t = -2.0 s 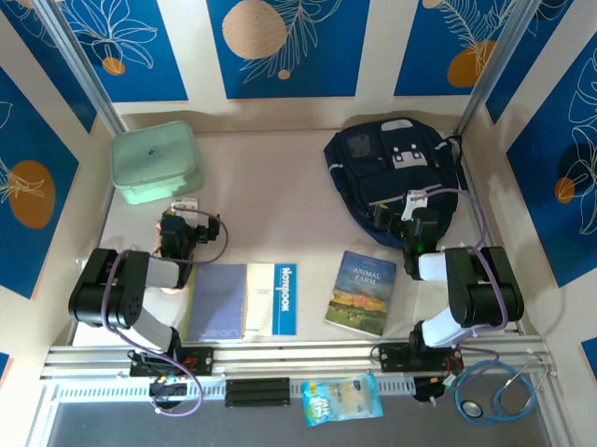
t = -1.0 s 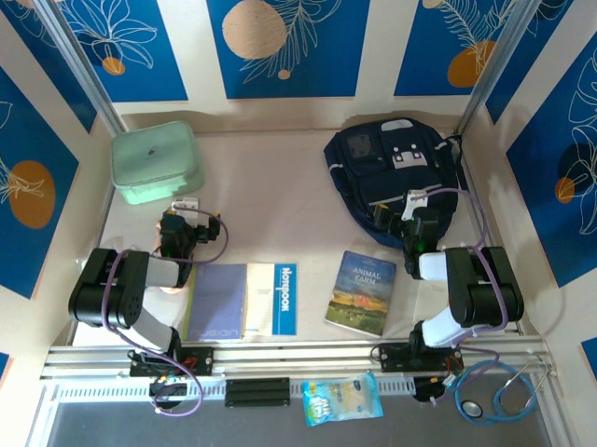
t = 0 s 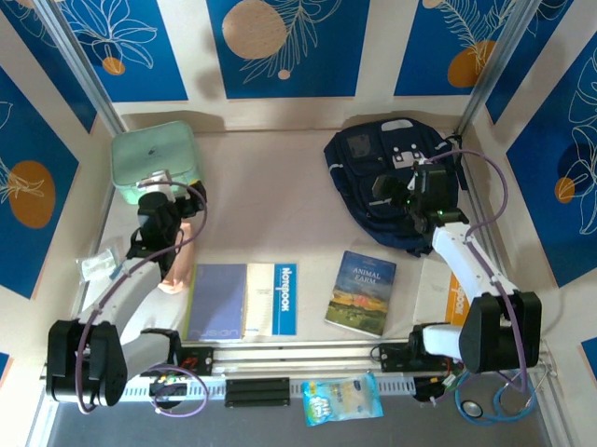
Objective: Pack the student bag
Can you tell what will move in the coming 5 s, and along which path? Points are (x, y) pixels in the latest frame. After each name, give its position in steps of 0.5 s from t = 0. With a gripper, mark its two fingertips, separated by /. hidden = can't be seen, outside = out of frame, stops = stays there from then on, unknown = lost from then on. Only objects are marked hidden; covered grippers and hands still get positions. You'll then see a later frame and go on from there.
navy blue backpack: (394, 182) (381, 181) (368, 180) (359, 179) (360, 179) (361, 179) (318, 181) (300, 181) (298, 181) (302, 183) (311, 188)
robot's left gripper: (160, 192)/(193, 183) (190, 196)/(217, 186) (200, 201)/(225, 191) (251, 208)/(268, 199) (299, 228)/(317, 219) (306, 222)/(317, 216) (258, 210)/(263, 207) (233, 211)/(238, 209) (234, 212)/(239, 209) (233, 203)/(240, 200) (212, 190)/(234, 184)
robot's right gripper: (383, 186)/(413, 197) (377, 202)/(403, 217) (324, 199)/(349, 208) (319, 178)/(344, 189) (354, 204)/(378, 219) (356, 206)/(379, 222) (355, 205)/(378, 219) (352, 203)/(364, 215) (347, 192)/(354, 200) (353, 200)/(354, 200) (352, 208)/(352, 208)

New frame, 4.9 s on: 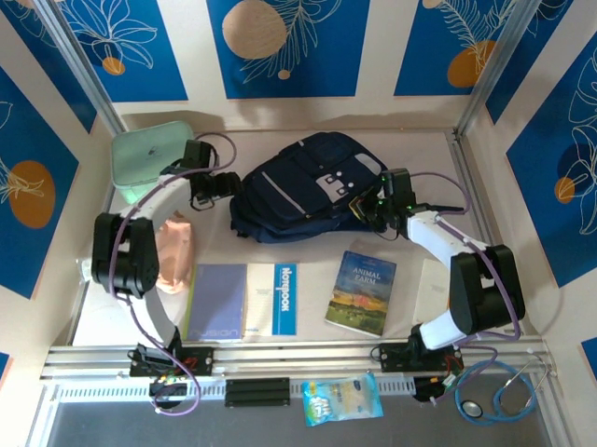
navy blue backpack: (311, 188) (312, 186) (314, 183) (317, 181) stops
robot's left gripper: (215, 195)/(236, 188) (265, 220)/(279, 221) (279, 226)/(289, 226) (270, 211)/(286, 213) (309, 226)/(322, 231) (309, 212)/(322, 215) (310, 212)/(318, 213) (312, 212)/(313, 212) (303, 215)/(309, 217) (313, 215)/(323, 217) (312, 209)/(318, 209)
robot's right gripper: (353, 207)/(353, 207) (348, 200)/(348, 200) (349, 200)/(350, 200) (344, 202)/(344, 202) (337, 200)/(338, 200) (335, 195)/(335, 195) stops

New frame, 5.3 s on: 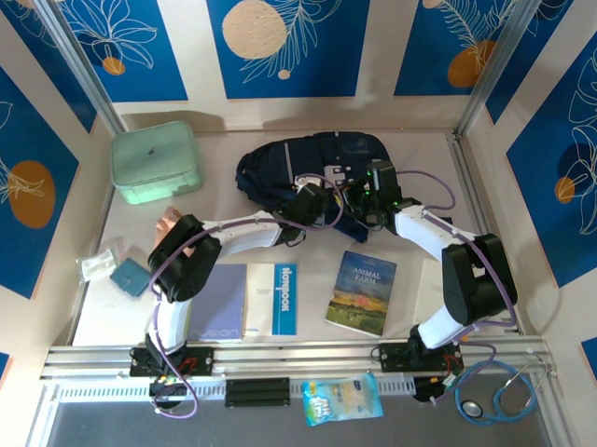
robot's left gripper: (314, 209)/(315, 209) (301, 214)/(301, 214) (304, 215)/(314, 218) (313, 200)/(323, 202) (318, 198)/(322, 198) (320, 198)/(322, 198) (315, 204)/(315, 204) (286, 209)/(287, 209) (260, 211)/(260, 211) (282, 230)/(282, 230) (306, 235)/(306, 235)
robot's right gripper: (336, 196)/(336, 196) (337, 197)/(337, 198) (337, 197)/(337, 198) (337, 188)/(337, 188) (338, 186)/(338, 187) (338, 187)/(338, 187) (340, 188)/(340, 188) (341, 192)/(341, 192) (347, 197)/(347, 197) (357, 187)/(360, 191) (362, 204)/(372, 222)

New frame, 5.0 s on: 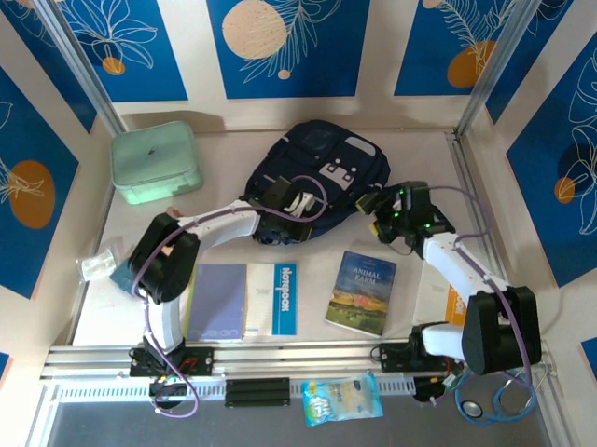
navy blue backpack: (316, 181) (317, 181) (318, 181) (318, 180) (318, 179) (321, 181) (323, 184) (326, 186) (326, 188) (326, 189) (320, 188)
robot's left gripper: (306, 235)/(306, 235) (312, 236)/(312, 236) (313, 236)/(313, 236) (289, 231)/(289, 231) (277, 227)/(277, 227) (290, 226)/(290, 226) (317, 237)/(317, 237) (318, 240)/(318, 240) (305, 242)/(305, 242) (278, 234)/(278, 234) (275, 227)/(275, 227)
robot's right gripper: (361, 205)/(371, 224) (333, 213)/(342, 233) (325, 220)/(328, 227) (333, 219)/(334, 221) (338, 210)/(339, 212) (342, 206)/(354, 219) (332, 216)/(344, 240) (329, 225)/(337, 243) (338, 231)/(340, 235) (343, 232)/(345, 234) (347, 221)/(349, 223)

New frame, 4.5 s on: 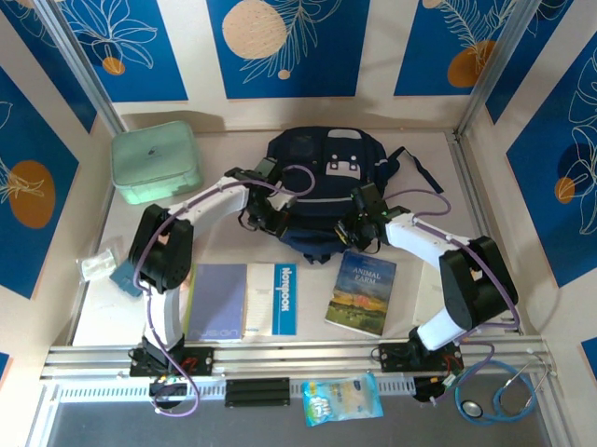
navy blue backpack: (326, 189) (320, 188) (314, 186) (310, 185) (310, 185) (309, 185) (310, 182) (306, 178) (292, 175) stops
robot's left gripper: (279, 234)/(279, 234) (275, 226)/(275, 226) (297, 241)/(297, 241) (301, 239)/(301, 239) (301, 240)/(301, 240) (285, 234)/(285, 234) (262, 218)/(262, 218) (241, 205)/(255, 207) (221, 193)/(248, 194) (250, 196)/(276, 194) (283, 212)/(308, 212)
robot's right gripper: (343, 232)/(344, 234) (347, 221)/(349, 223) (360, 203)/(371, 215) (343, 227)/(357, 251) (332, 227)/(342, 247) (340, 235)/(342, 241) (342, 233)/(345, 238) (327, 230)/(330, 235) (284, 217)/(299, 232) (340, 247)/(360, 261) (357, 259)/(375, 275)

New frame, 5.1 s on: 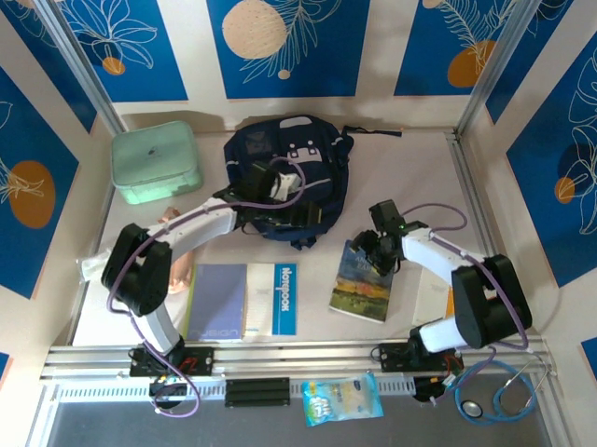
Animal Farm paperback book: (364, 280) (365, 269) (365, 269) (365, 269) (365, 269) (366, 264) (357, 249) (289, 183) (277, 170) (276, 168) (294, 172)
robot's left gripper: (293, 219)/(318, 219) (329, 243)/(354, 247) (339, 251)/(356, 254) (339, 257)/(356, 259) (344, 258)/(357, 259) (354, 252)/(361, 253) (342, 238)/(344, 238) (277, 181)/(279, 180) (264, 173)/(265, 171) (261, 168)/(261, 166) (252, 190)/(261, 176)
robot's right gripper: (357, 251)/(375, 267) (371, 238)/(388, 253) (376, 255)/(392, 271) (377, 254)/(391, 271) (377, 254)/(391, 271) (376, 252)/(390, 269) (369, 240)/(382, 258) (325, 209)/(338, 231) (290, 184)/(298, 205) (291, 177)/(294, 187) (314, 180)/(315, 181)

